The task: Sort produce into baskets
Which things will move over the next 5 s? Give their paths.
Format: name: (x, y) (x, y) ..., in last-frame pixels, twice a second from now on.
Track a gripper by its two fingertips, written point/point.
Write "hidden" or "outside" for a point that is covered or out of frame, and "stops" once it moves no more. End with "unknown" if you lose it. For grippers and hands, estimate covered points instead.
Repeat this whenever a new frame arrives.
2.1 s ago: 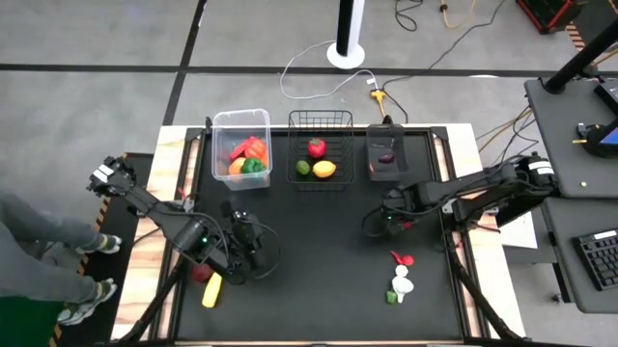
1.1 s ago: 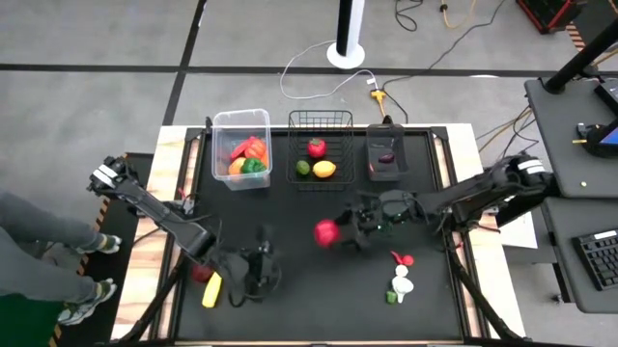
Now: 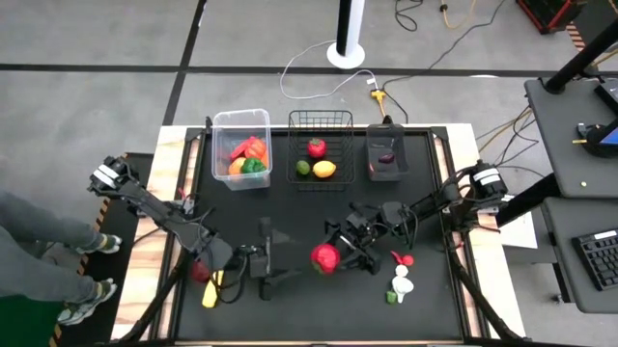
large red strawberry: (324, 257) (324, 255) (324, 255) (324, 253) (323, 251) (314, 232) (309, 202) (311, 161) (320, 151) (319, 152) (314, 153)
left gripper: (297, 241)/(303, 271) (300, 245)/(298, 278) (308, 242)/(310, 274) (309, 240)/(313, 269) (309, 238)/(316, 264) (304, 220)/(312, 246) (302, 191)/(308, 216) (308, 151)/(313, 174) (318, 141)/(323, 162) (318, 143)/(323, 163) (312, 144)/(318, 164)
right gripper: (324, 246)/(335, 266) (324, 244)/(335, 265) (324, 244)/(335, 265) (323, 241)/(335, 263) (323, 239)/(334, 260) (319, 224)/(328, 254) (318, 221)/(323, 243) (324, 214)/(325, 235) (328, 213)/(327, 234) (331, 215)/(331, 236) (331, 215)/(332, 235)

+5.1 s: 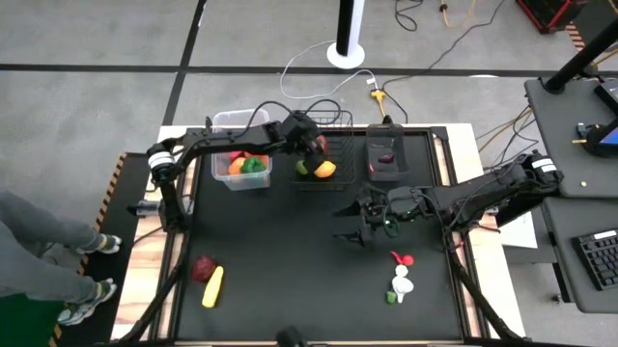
left gripper: (311, 145)/(317, 164) (310, 145)/(317, 165) (307, 143)/(316, 170) (302, 153)/(307, 184) (284, 194)/(288, 226) (269, 218)/(271, 250) (270, 219)/(275, 249) (270, 220)/(276, 248) (269, 215)/(277, 242) stops
right gripper: (331, 215)/(332, 235) (331, 215)/(332, 235) (332, 216)/(333, 236) (338, 222)/(337, 242) (350, 231)/(346, 251) (364, 241)/(361, 261) (387, 247)/(382, 268) (396, 251)/(391, 269) (399, 253)/(393, 267) (399, 256)/(394, 263) (368, 255)/(364, 262)

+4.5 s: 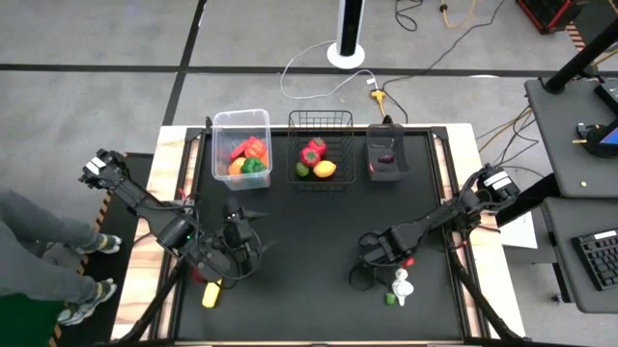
left gripper: (268, 214)/(278, 241) (269, 216)/(280, 242) (259, 222)/(268, 249) (250, 231)/(259, 257) (247, 234)/(255, 259) (245, 235)/(253, 260) (243, 237)/(252, 262) (242, 239)/(250, 265) (237, 245)/(246, 270) (222, 266)/(234, 289) (209, 277)/(228, 294)
right gripper: (399, 256)/(394, 263) (368, 255)/(364, 262) (340, 230)/(339, 237) (355, 168)/(355, 175) (366, 149)/(364, 158) (372, 143)/(368, 154) (377, 145)/(370, 159) (374, 174)/(372, 190) (381, 212)/(379, 230) (382, 222)/(380, 239) (381, 223)/(380, 240)

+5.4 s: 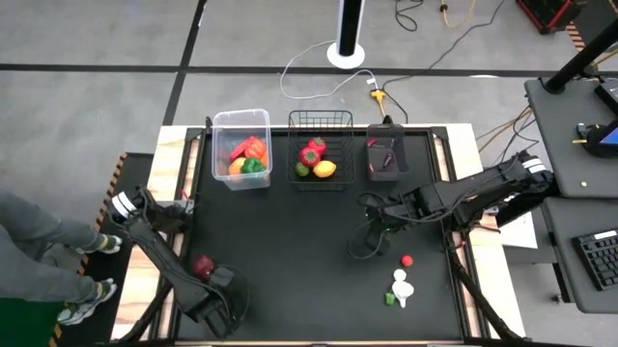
yellow corn cob: hidden hidden hidden hidden hidden (251, 283) (267, 240) hidden hidden hidden (236, 147)
left gripper: (204, 280)/(227, 294) (202, 280)/(226, 294) (204, 282)/(223, 292) (207, 283)/(220, 290) (218, 285)/(230, 292) (246, 279)/(257, 287) (262, 235)/(273, 245) (251, 204)/(263, 213) (241, 173)/(253, 182) (231, 142)/(242, 150) (228, 140)/(246, 155)

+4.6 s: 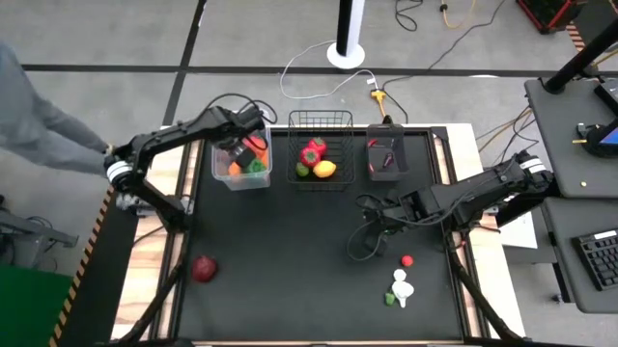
left gripper: (231, 142)/(242, 150) (227, 140)/(248, 157) (238, 162)/(251, 187) (243, 210)/(256, 237) (242, 226)/(258, 251) stops
right gripper: (380, 225)/(379, 242) (380, 225)/(379, 242) (380, 225)/(378, 242) (378, 229)/(376, 247) (383, 240)/(378, 258) (393, 244)/(388, 262) (403, 248)/(398, 267) (409, 251)/(403, 269) stops

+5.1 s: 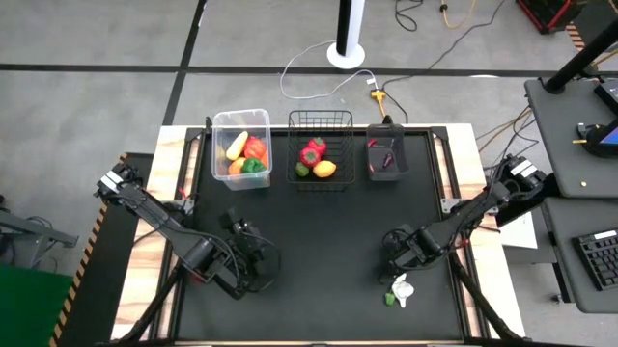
small red strawberry: hidden hidden (340, 199) (312, 166) (311, 172) hidden (308, 184) stops
left gripper: (243, 229)/(261, 254) (245, 231)/(262, 255) (241, 244)/(256, 270) (238, 248)/(251, 274) (238, 246)/(251, 272) (240, 243)/(253, 269) (249, 239)/(259, 265) (258, 232)/(266, 259) stops
right gripper: (409, 255)/(406, 265) (382, 244)/(380, 254) (340, 194)/(341, 203) (312, 161)/(313, 171) (311, 167)/(312, 176) (317, 173)/(319, 193) (350, 222)/(349, 241) (387, 262)/(380, 279) (400, 267)/(391, 282) stops

